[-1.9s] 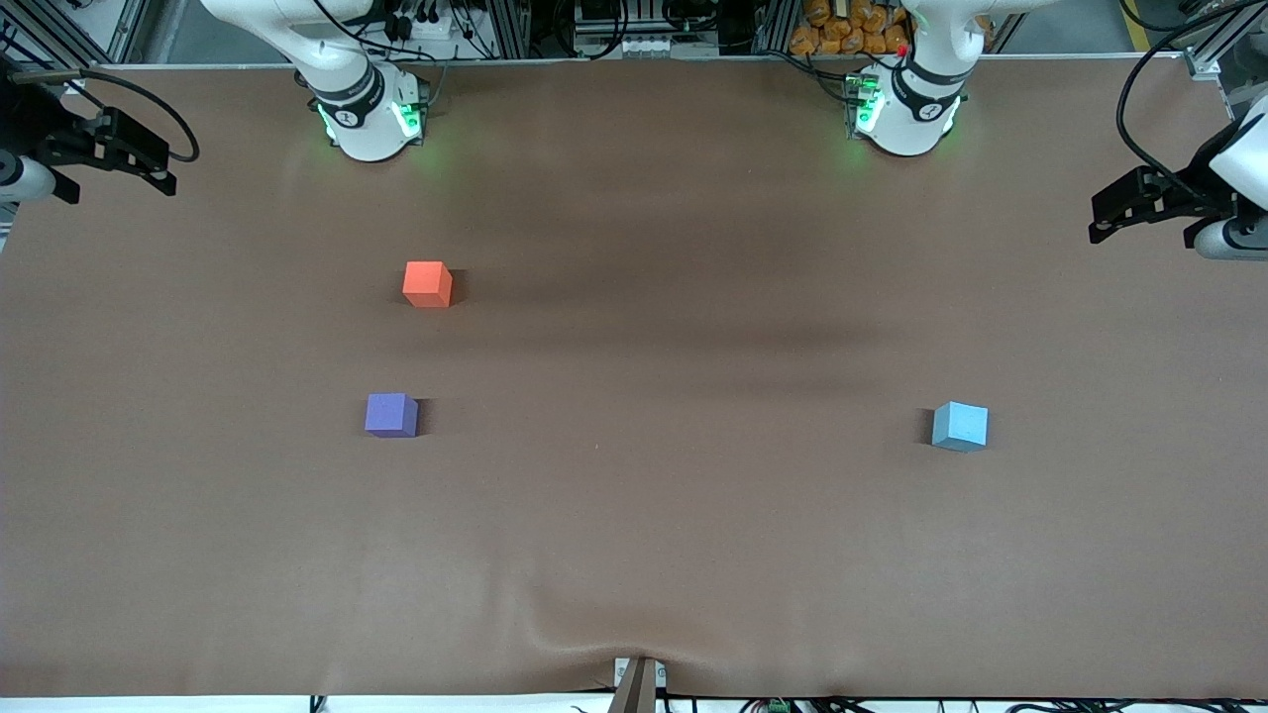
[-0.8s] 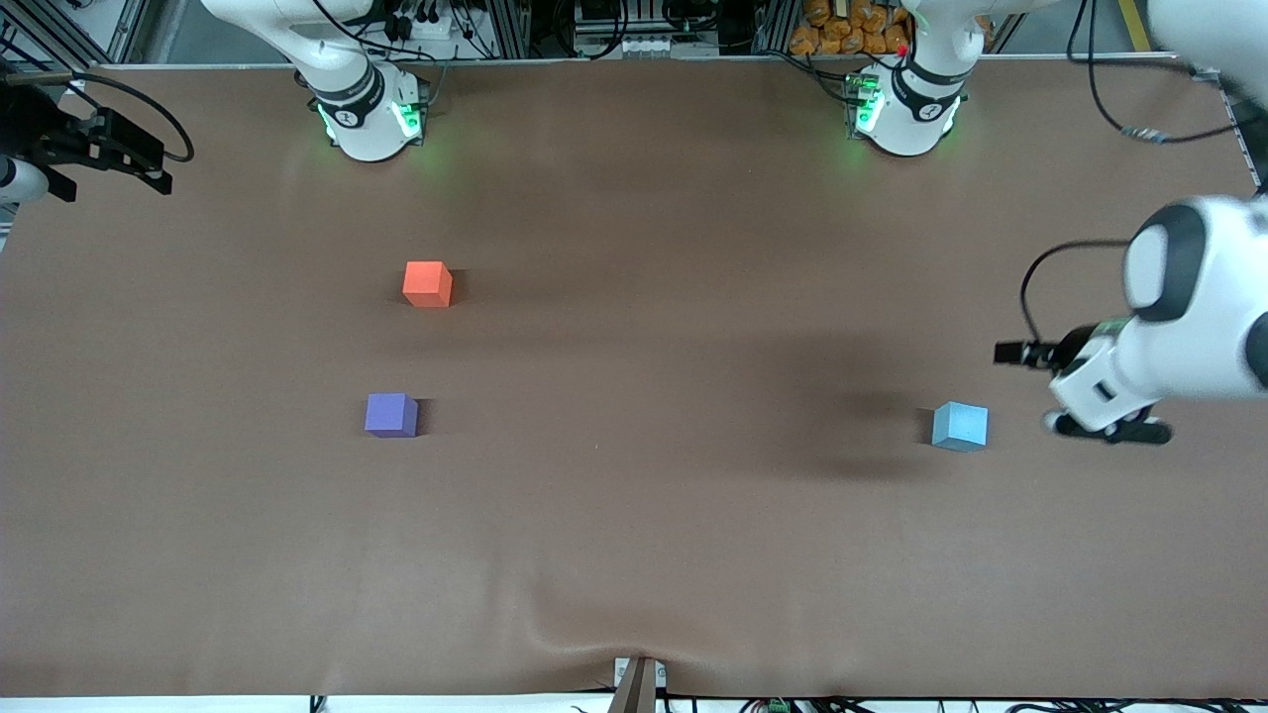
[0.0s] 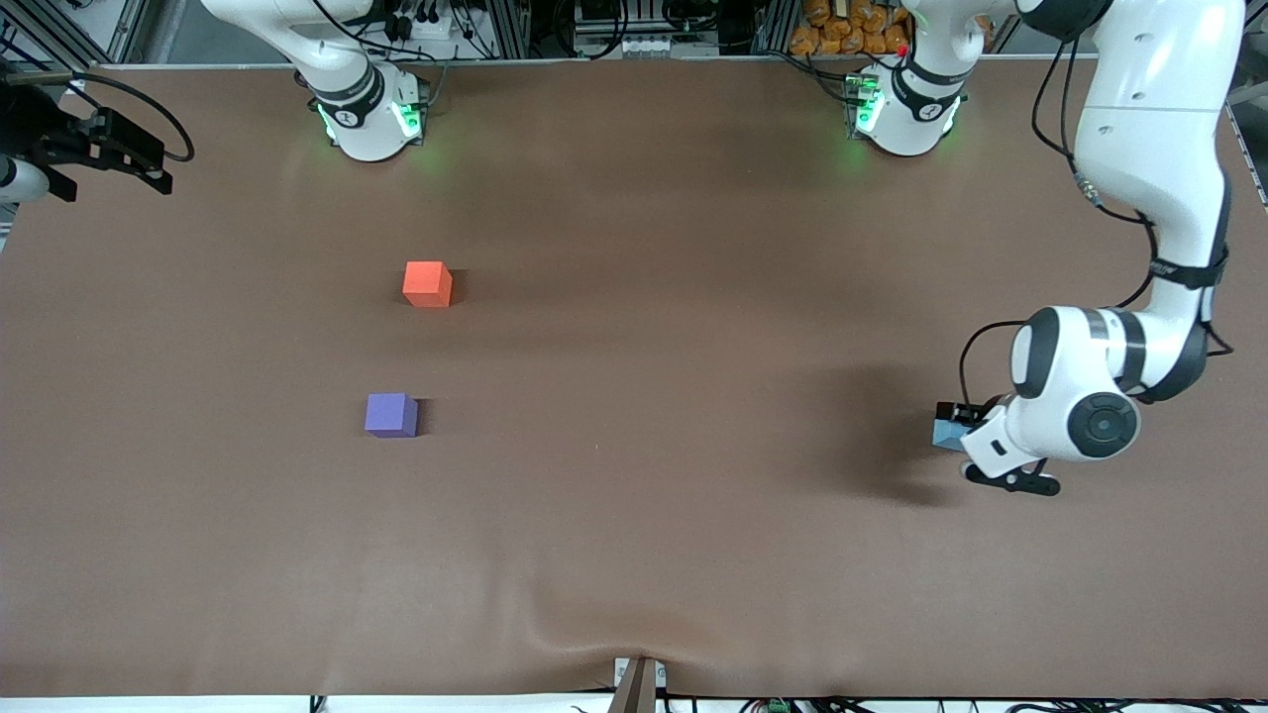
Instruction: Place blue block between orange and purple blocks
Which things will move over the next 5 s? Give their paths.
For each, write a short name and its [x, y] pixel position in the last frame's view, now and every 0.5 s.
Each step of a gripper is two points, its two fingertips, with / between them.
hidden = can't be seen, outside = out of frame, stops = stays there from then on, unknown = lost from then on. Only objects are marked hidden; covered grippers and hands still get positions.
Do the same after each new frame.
blue block: [961, 426] [957, 425] [911, 416] hidden hidden hidden hidden [600, 317] stops
robot's left gripper: [949, 415]/[1004, 424] [941, 424]/[985, 430] [891, 416]/[925, 419] [722, 349]/[754, 346] [596, 303]/[626, 299] [577, 311]/[615, 307] [579, 321]/[637, 315] [785, 340]/[860, 332] [954, 320]/[1038, 321] [1077, 238]/[1167, 256] [1068, 217]/[1158, 228]
robot's right gripper: [79, 193]/[167, 186] [79, 193]/[167, 186] [79, 193]/[167, 186] [80, 192]/[168, 185] [81, 192]/[168, 185] [82, 192]/[170, 185] [139, 236]/[217, 227] [308, 293]/[372, 276] [495, 313]/[554, 306] [574, 300]/[627, 294] [567, 310]/[619, 304]

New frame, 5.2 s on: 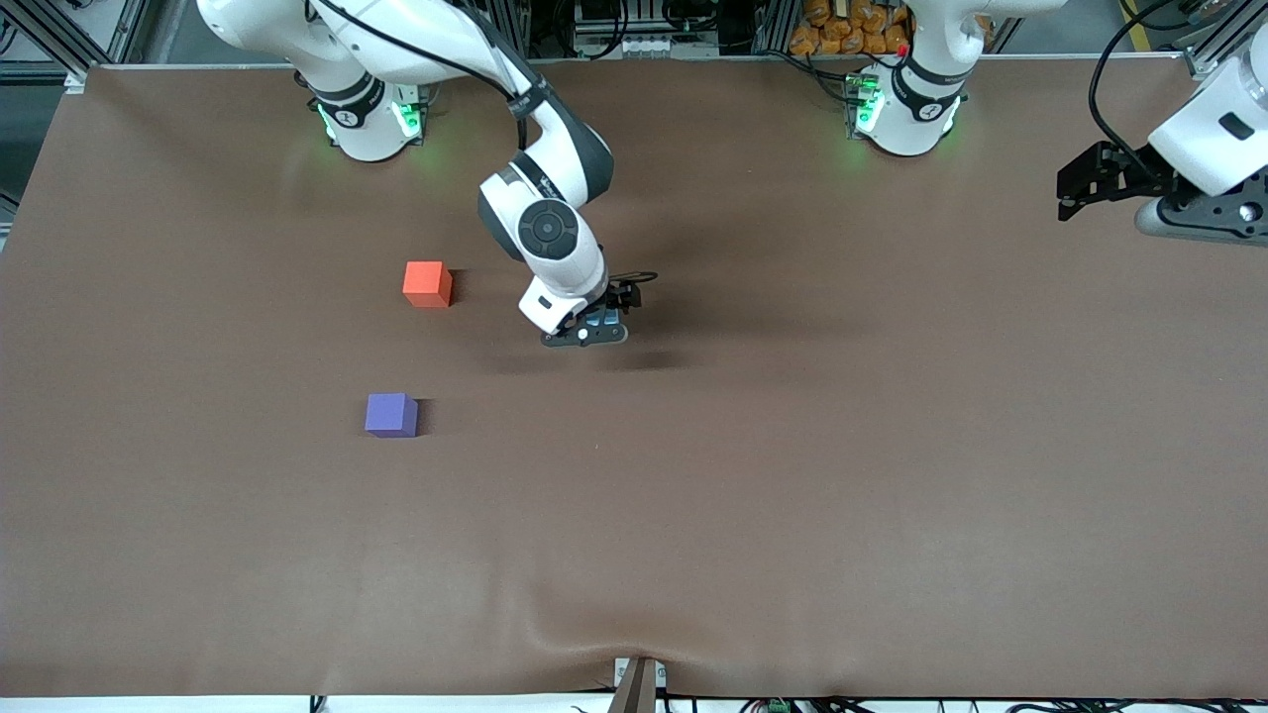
blue block: [600, 317] [600, 317] [522, 330] [439, 344] [402, 350] stops
robot's left gripper: [1064, 215]/[1155, 224] [1070, 199]/[1159, 209] [1089, 199]/[1178, 208] [1085, 205]/[1177, 214] [1099, 207]/[1191, 213] stops
robot's right gripper: [572, 314]/[623, 309] [582, 316]/[621, 312] [459, 335]/[492, 337] [380, 338]/[408, 342] [386, 345]/[412, 348] [390, 346]/[422, 350] [340, 333]/[397, 339] [265, 334]/[333, 338] [177, 306]/[247, 309] [92, 223]/[173, 228] [75, 196]/[153, 202]

